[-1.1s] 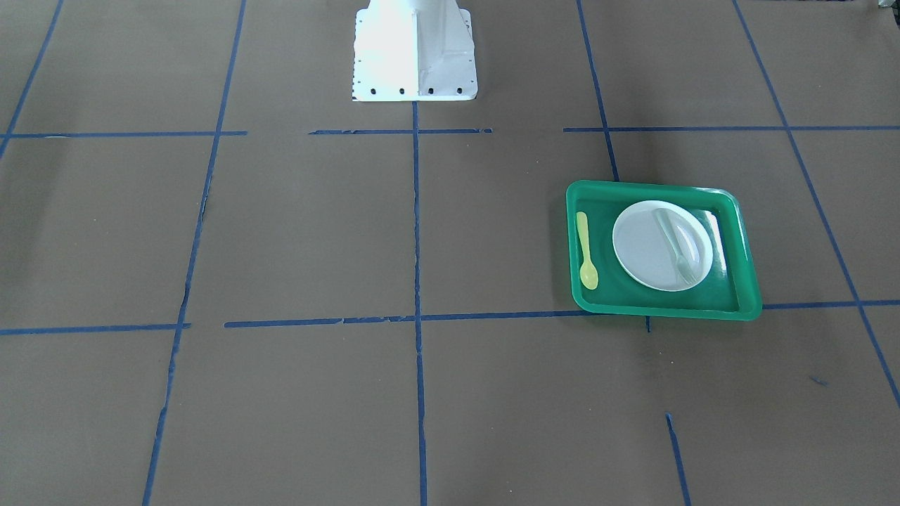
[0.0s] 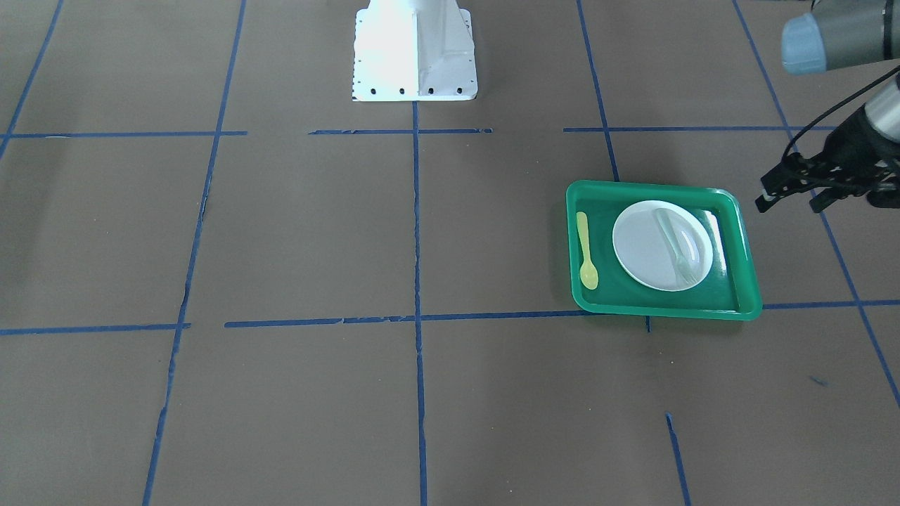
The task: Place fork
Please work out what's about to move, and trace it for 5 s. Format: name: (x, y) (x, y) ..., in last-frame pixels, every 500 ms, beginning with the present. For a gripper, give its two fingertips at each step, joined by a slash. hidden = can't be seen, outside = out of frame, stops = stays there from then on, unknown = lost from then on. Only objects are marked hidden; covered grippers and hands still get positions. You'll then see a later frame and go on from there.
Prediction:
pale green plastic fork: (674, 243) (674, 243) (674, 243) (674, 243) (674, 243) (674, 243) (682, 241) (691, 239) (700, 238) (717, 242) (734, 246)
robot's left gripper: (816, 208)/(766, 207) (750, 236)/(702, 235) (716, 251)/(672, 254) (693, 243)/(651, 247) (691, 244)/(653, 248) (685, 247)/(660, 250) (675, 248)/(667, 249) (675, 235)/(668, 236) (699, 237)/(692, 237) (723, 245)/(716, 244) (733, 248)/(726, 247)

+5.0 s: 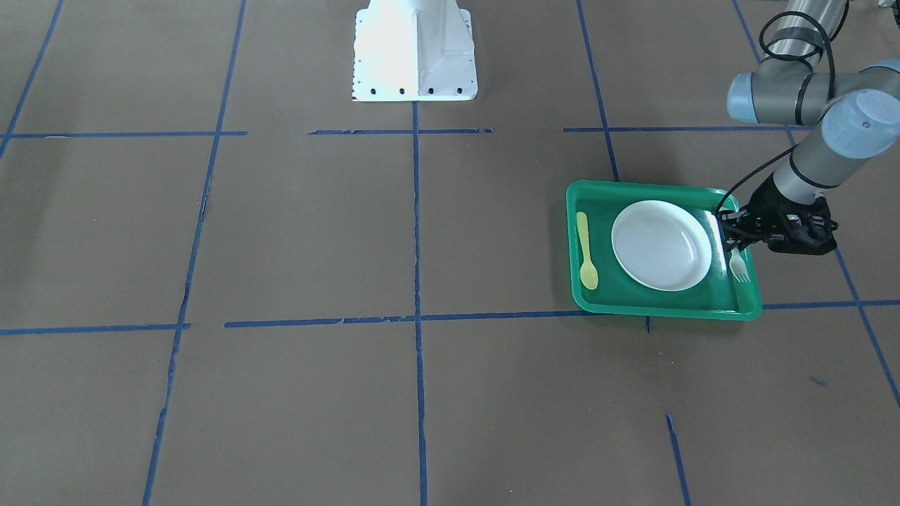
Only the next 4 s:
robot's left gripper: (733, 248)/(726, 247) (750, 248)/(717, 246) (814, 250)/(760, 242) outside/(870, 225) outside outside outside stops

